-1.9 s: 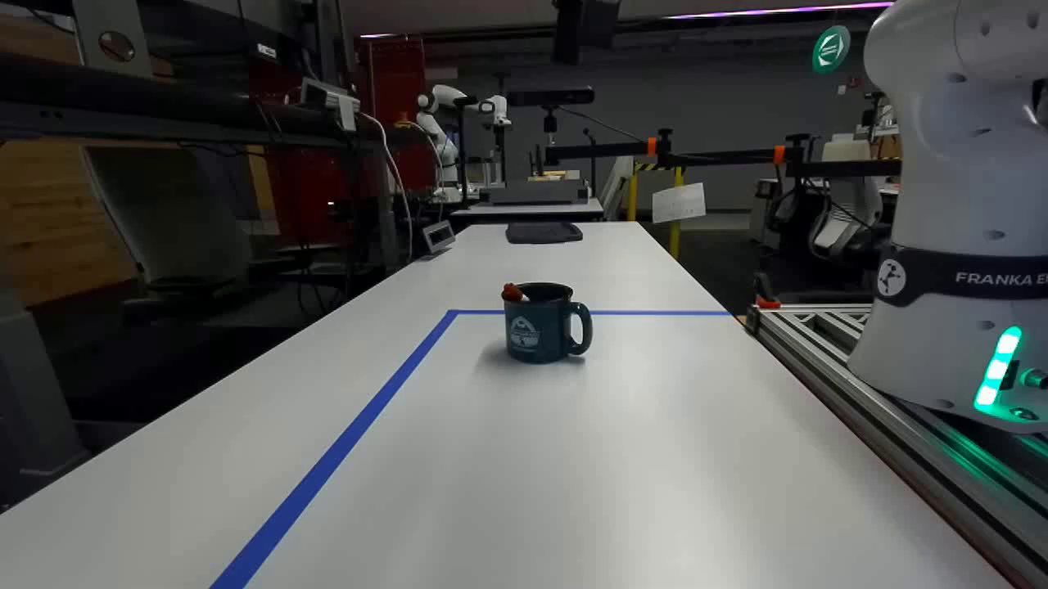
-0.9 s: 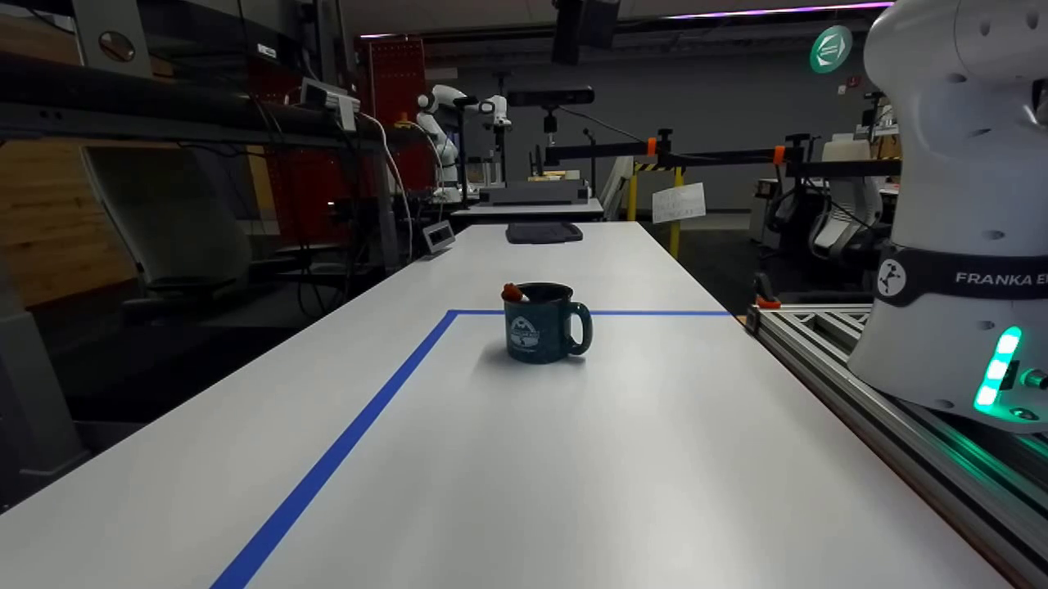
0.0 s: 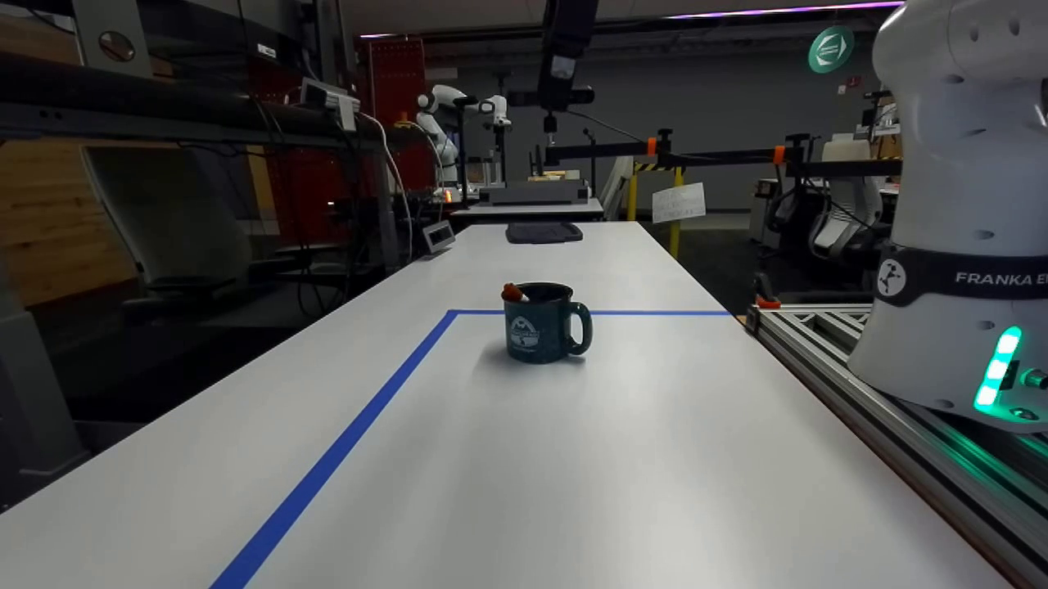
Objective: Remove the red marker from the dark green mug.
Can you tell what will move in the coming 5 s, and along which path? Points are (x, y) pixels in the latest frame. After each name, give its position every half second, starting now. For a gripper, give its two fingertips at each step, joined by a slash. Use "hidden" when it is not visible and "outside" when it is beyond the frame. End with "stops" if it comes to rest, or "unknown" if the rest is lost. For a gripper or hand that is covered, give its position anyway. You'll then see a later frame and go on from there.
gripper: (545, 101)/(553, 112) (547, 111)/(546, 127) (539, 117)/(540, 130) (539, 149)/(547, 156) (538, 194)/(547, 203) (542, 220)/(551, 233) (545, 223)/(562, 235) (546, 232)/(557, 245) (554, 259)/(565, 273) (553, 260)/(564, 274) (541, 257)/(556, 272)

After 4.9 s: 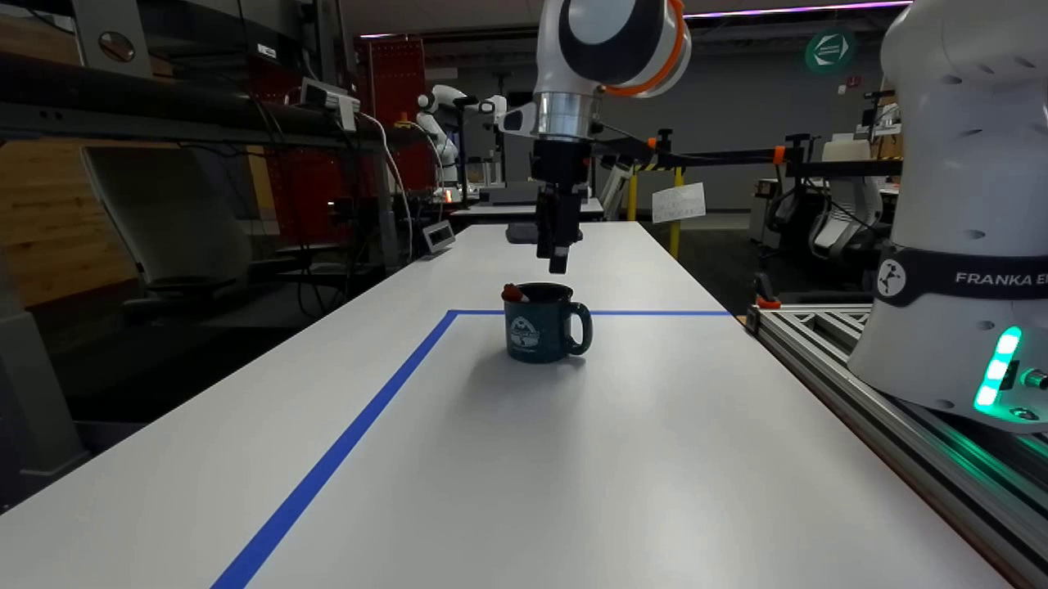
red marker: (532, 316) (532, 316) (532, 316) (532, 316) (532, 316) (531, 315) (530, 315) (528, 314) (524, 311) (516, 301) (501, 287)
gripper: (543, 258)/(557, 273) (531, 259)/(547, 272) (531, 268)/(544, 277) (530, 274)/(545, 283) (520, 277)/(533, 285) (516, 288)/(528, 297) (513, 292)/(523, 299) (513, 295)/(518, 299) (511, 296)/(516, 300) (505, 288)/(510, 292) (484, 269)/(489, 274)

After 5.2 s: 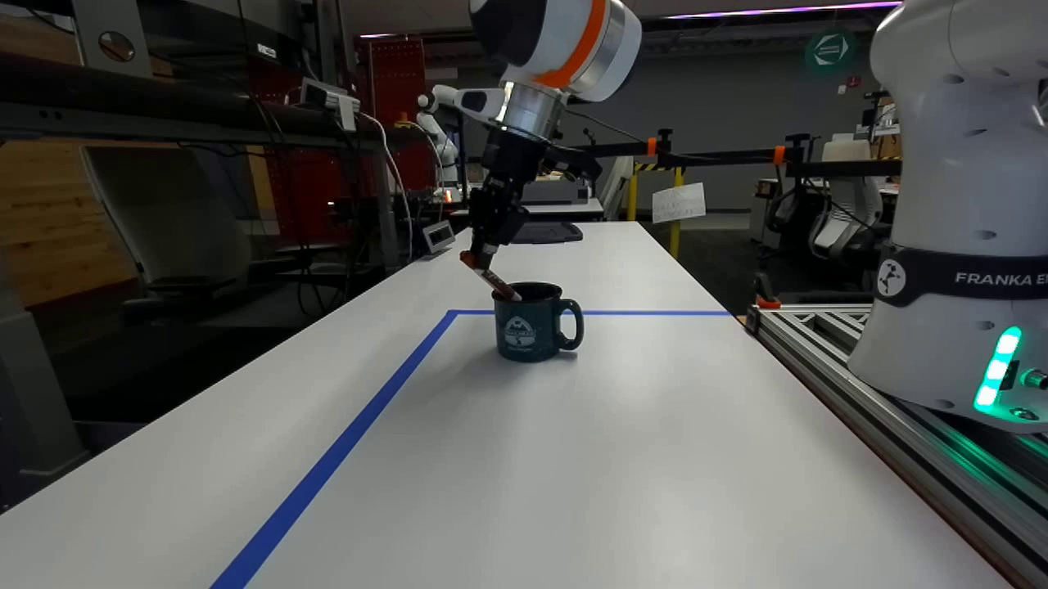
red marker: (493, 280) (462, 266) (438, 268) (426, 291) (444, 327) (451, 347) (440, 349) (437, 359) (445, 376) stops
gripper: (475, 264)/(481, 269) (446, 252)/(452, 257) (419, 245)/(426, 251) (409, 272)/(416, 278) (425, 311)/(431, 317) (434, 333)/(440, 339) (421, 334)/(425, 341) (416, 350)/(419, 356) (413, 355)/(420, 372) (409, 315)/(410, 347) (466, 313)/(463, 346)

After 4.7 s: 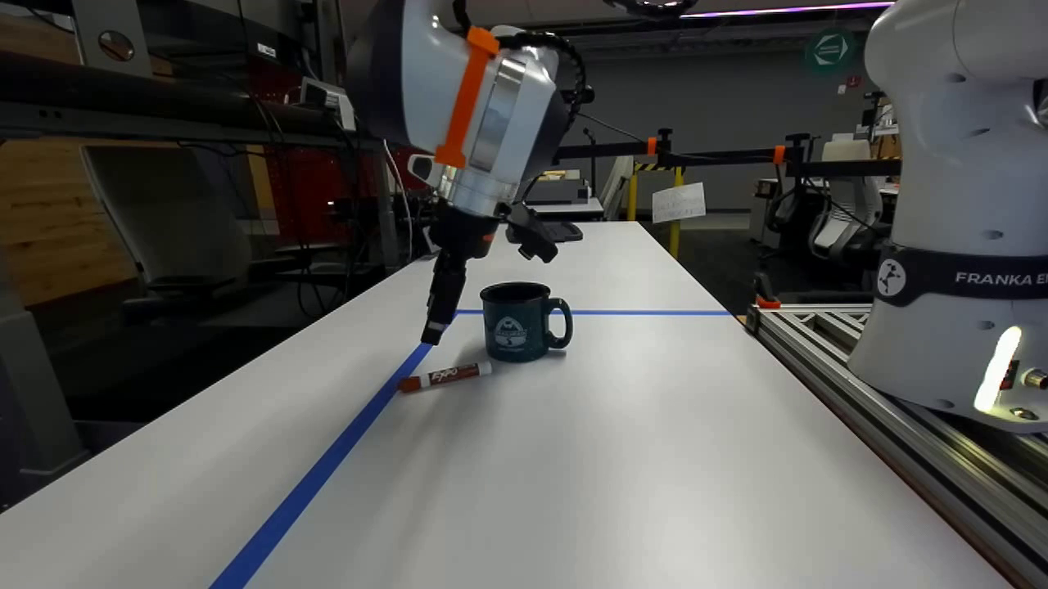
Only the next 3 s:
gripper: (432, 309)/(430, 342) (478, 301)/(474, 333) (465, 277)/(459, 305) (438, 245)/(428, 267) (434, 223)/(422, 242) stops

